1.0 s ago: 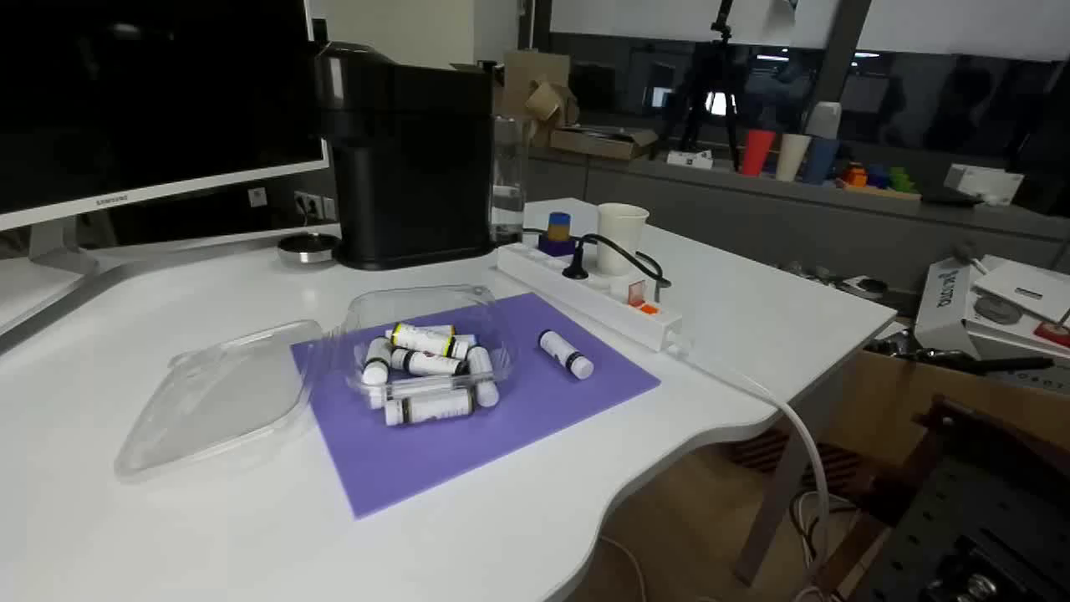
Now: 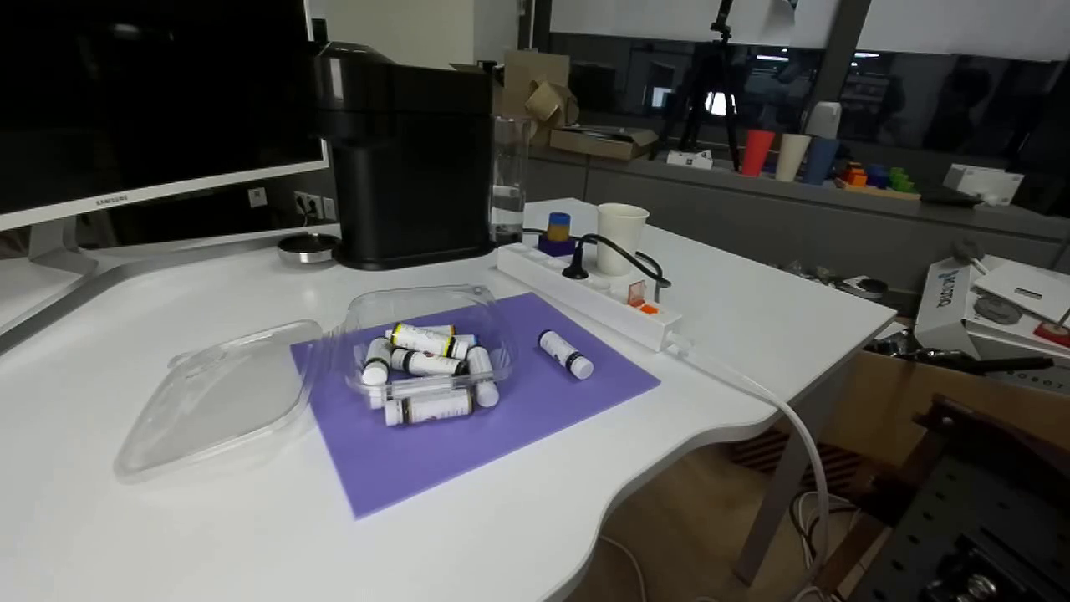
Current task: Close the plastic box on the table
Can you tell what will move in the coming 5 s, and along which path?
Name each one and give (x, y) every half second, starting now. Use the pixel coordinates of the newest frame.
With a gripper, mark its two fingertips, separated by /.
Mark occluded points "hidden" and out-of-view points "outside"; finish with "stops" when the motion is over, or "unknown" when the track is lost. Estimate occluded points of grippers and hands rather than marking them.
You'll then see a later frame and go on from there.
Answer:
clear plastic box lid: (222, 398) (222, 398) (222, 398) (222, 398) (222, 398) (222, 398) (222, 398) (222, 398) (221, 397) (212, 380) (226, 343)
black two-finger gripper: outside (430, 80)/(497, 35) (378, 180)/(439, 114) (379, 219)/(417, 135) (380, 283)/(392, 182) (350, 347)/(358, 236) (345, 388)/(349, 277) (320, 438)/(326, 320) (288, 449)/(300, 330) (255, 429)/(272, 313) (241, 377)/(267, 265)

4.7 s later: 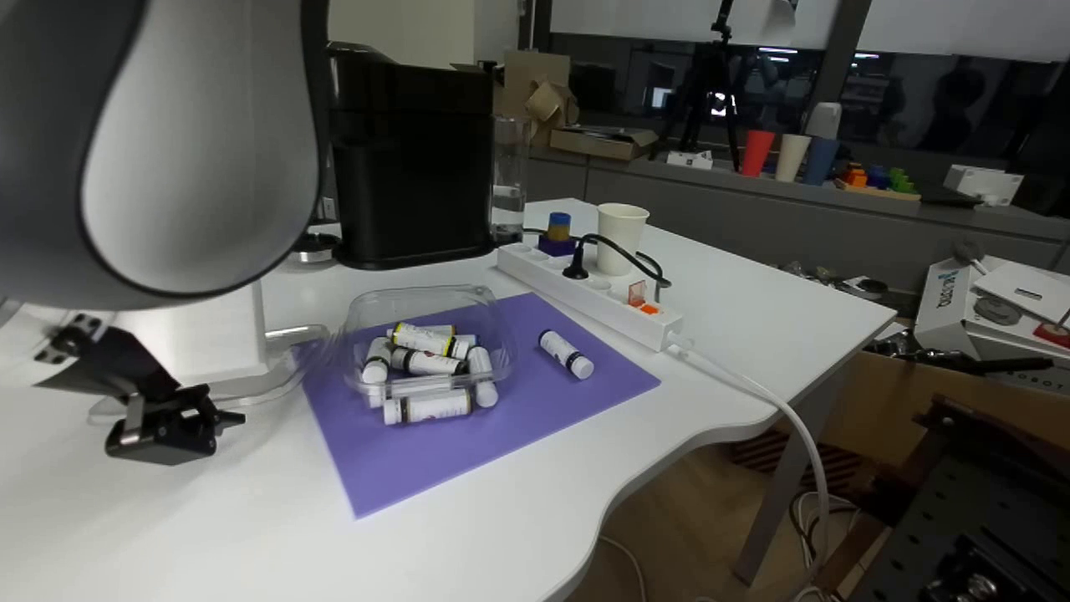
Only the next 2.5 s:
clear plastic box lid: (209, 370) (240, 320) (278, 276) (352, 266) (405, 304) (421, 329)
black two-finger gripper: (239, 418)/(259, 303) (244, 342)/(273, 233) (261, 270)/(300, 167) (359, 231)/(412, 141) (444, 251)/(514, 180) (456, 282)/(535, 228)

